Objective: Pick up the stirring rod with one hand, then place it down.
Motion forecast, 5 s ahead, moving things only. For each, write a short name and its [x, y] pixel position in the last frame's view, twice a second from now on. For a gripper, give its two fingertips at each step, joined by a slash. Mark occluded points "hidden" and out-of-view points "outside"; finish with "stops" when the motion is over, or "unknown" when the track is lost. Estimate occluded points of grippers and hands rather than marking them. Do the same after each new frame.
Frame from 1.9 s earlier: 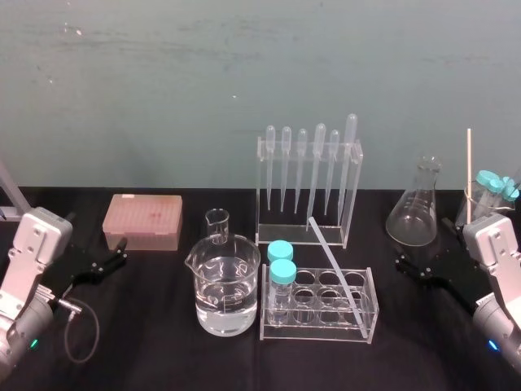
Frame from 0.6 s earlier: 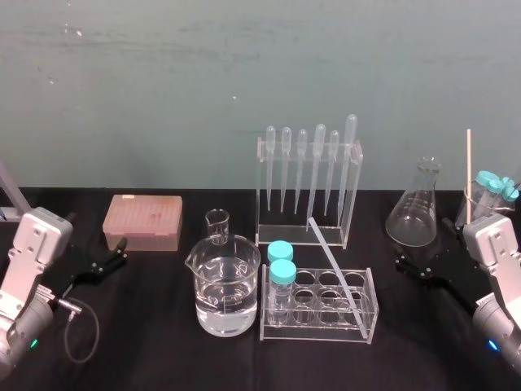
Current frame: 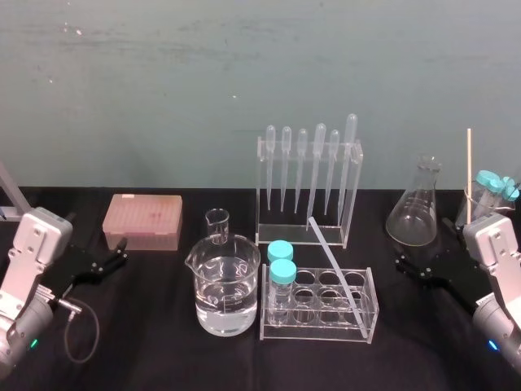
translucent white stirring rod: [339, 277] [339, 277] [339, 277] [339, 277] [339, 277] [339, 277] [339, 277] [339, 276] [340, 275] [346, 254] [354, 207]
robot's right gripper: [395, 244]/[440, 221] [395, 244]/[440, 221] [401, 229]/[448, 207] [347, 224]/[389, 192] [304, 259]/[333, 231] [299, 264]/[326, 238] [301, 261]/[324, 239] [308, 255]/[318, 245] [314, 252]/[317, 249] [325, 226]/[328, 223] [337, 158]/[341, 154]

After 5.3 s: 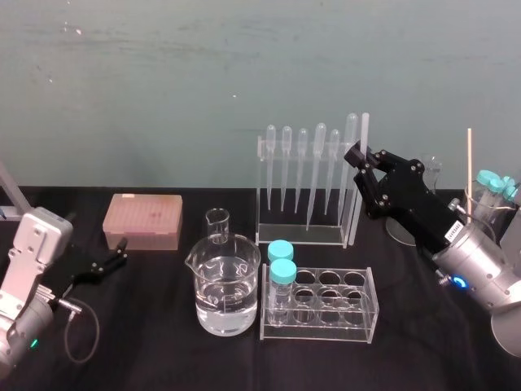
translucent white stirring rod: [359, 180] [359, 184] [360, 189] [360, 191] [360, 191] [360, 191] [360, 191] [360, 191] [360, 191] [361, 204] [360, 228]
robot's right gripper: [349, 148]/[353, 145] [350, 162]/[353, 159] [350, 160]/[353, 157] [350, 159]/[353, 156] [350, 159]/[353, 156] [350, 159]/[353, 156] [350, 159]/[353, 156] [350, 159]/[353, 156] [350, 159]/[353, 156] [349, 170]/[352, 167] [345, 199]/[348, 196]

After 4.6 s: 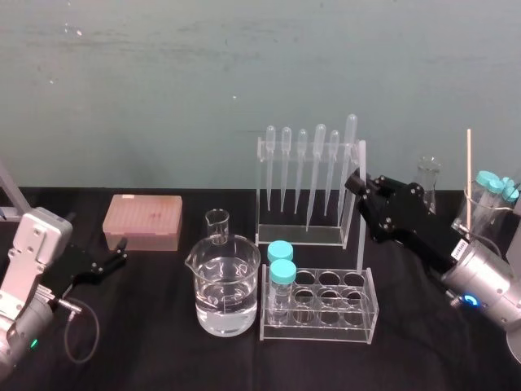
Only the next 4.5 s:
translucent white stirring rod: [361, 207] [359, 233] [351, 248] [345, 259] [342, 261] [340, 265] [340, 277] stops
robot's right gripper: [349, 175]/[352, 172] [344, 203]/[347, 200] [334, 218]/[337, 215] [326, 231]/[328, 228] [325, 231]/[328, 228] [319, 234]/[330, 222] [312, 241]/[335, 215] [319, 222]/[348, 192] [391, 206]/[431, 191] [393, 241]/[432, 229]

